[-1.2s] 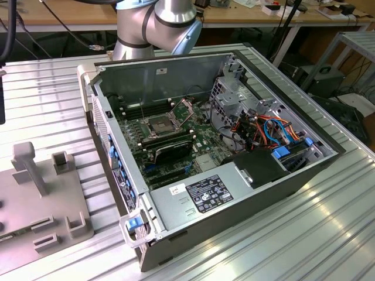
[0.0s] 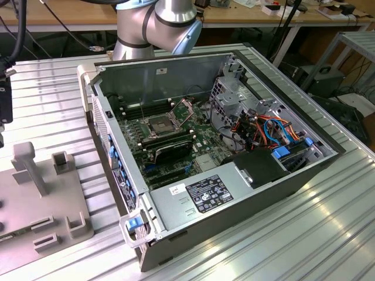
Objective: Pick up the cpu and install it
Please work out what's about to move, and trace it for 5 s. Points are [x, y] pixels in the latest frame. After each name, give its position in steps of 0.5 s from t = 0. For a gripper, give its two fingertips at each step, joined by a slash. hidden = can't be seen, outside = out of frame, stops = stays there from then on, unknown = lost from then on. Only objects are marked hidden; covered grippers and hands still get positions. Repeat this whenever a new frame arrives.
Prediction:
silver square CPU: hidden hidden hidden hidden [0, 145] [0, 144] [1, 143] [6, 142] [11, 140] [15, 139] [19, 138]
gripper: [1, 146]/outside [4, 145]/outside [7, 145]/outside [11, 144]/outside [15, 143]/outside [19, 142]/outside [23, 141]/outside [28, 140]/outside [33, 139]/outside [38, 138]/[1, 147] [41, 137]/[5, 146]

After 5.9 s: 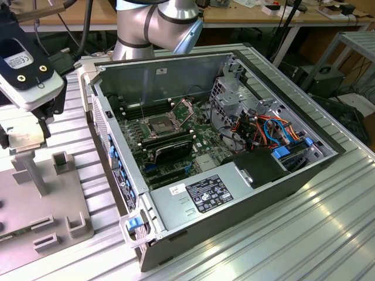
silver square CPU: [25, 137] [30, 136] [35, 135] [42, 134] [49, 132] [56, 131] [63, 130] [71, 128] [80, 126] [88, 124] [96, 123]
gripper: [47, 136]/[12, 144] [52, 135]/[17, 143] [56, 134]/[22, 142] [61, 133]/[28, 141] [67, 131]/[34, 139] [74, 130]/[42, 138] [81, 128]/[49, 136] [87, 127]/[57, 134] [96, 125]/[67, 132] [105, 123]/[76, 130] [110, 122]/[82, 129]

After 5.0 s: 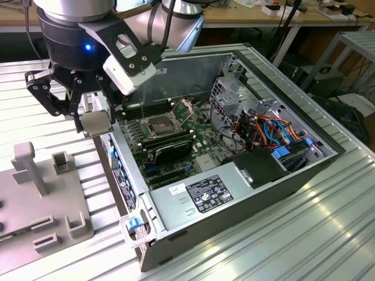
silver square CPU: [96, 123] [103, 121] [110, 120] [116, 119] [122, 117] [129, 116] [137, 114] [142, 114] [142, 114] [146, 112] [154, 111]
gripper: [110, 122]/[82, 129] [117, 120]/[89, 127] [124, 119]/[97, 125] [130, 117]/[103, 124] [135, 116]/[109, 123] [143, 115]/[118, 121] [148, 113]/[124, 119] [153, 112]/[129, 118] [154, 112]/[130, 118] [157, 111]/[133, 117] [163, 110]/[140, 116]

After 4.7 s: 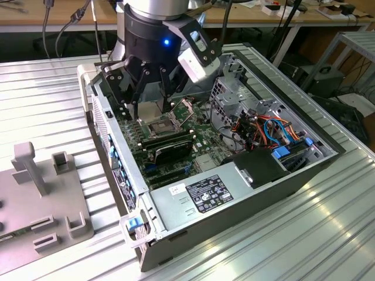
silver square CPU: [149, 112] [157, 110] [162, 109] [163, 109] [164, 109] [165, 108] [167, 108] [170, 108] [172, 107] [175, 107] [179, 106]
gripper: [159, 111]/[136, 117] [166, 110]/[143, 115] [172, 108]/[150, 114] [175, 108]/[153, 113] [175, 108]/[153, 113] [175, 107]/[153, 113] [175, 107]/[153, 113] [176, 107]/[154, 113] [179, 107]/[157, 112] [183, 106]/[161, 111] [186, 106]/[165, 111]

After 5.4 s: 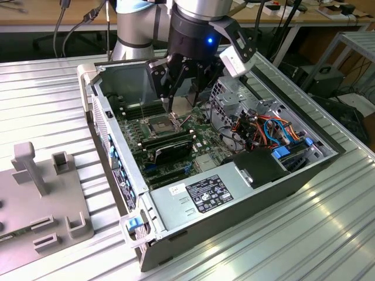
silver square CPU: [182, 105] [183, 105] [184, 105] [183, 104] [183, 104] [175, 91] [175, 91] [175, 92] [174, 94] [174, 96] [175, 98]
gripper: [190, 105]/[169, 110] [192, 104]/[171, 110] [192, 104]/[171, 109] [191, 104]/[171, 109] [191, 103]/[170, 108] [183, 91]/[163, 95] [183, 90]/[163, 95] [183, 90]/[163, 95] [182, 93]/[162, 98] [182, 95]/[162, 100] [183, 97]/[163, 101]

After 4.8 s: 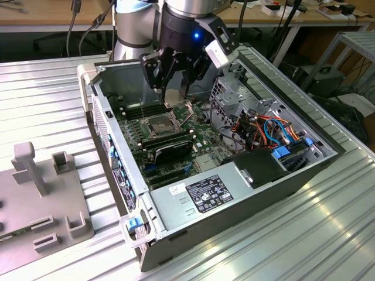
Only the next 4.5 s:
silver square CPU: [174, 97] [176, 100] [176, 101] [176, 101] [174, 101] [172, 101] [170, 101] [168, 102] [166, 102] [165, 102]
gripper: [182, 96]/[163, 101] [184, 99]/[165, 103] [184, 101]/[166, 105] [183, 99]/[165, 103] [180, 98]/[163, 102] [178, 99]/[161, 103] [177, 101]/[159, 105] [175, 101]/[159, 105] [174, 100]/[157, 104] [173, 100]/[156, 104]

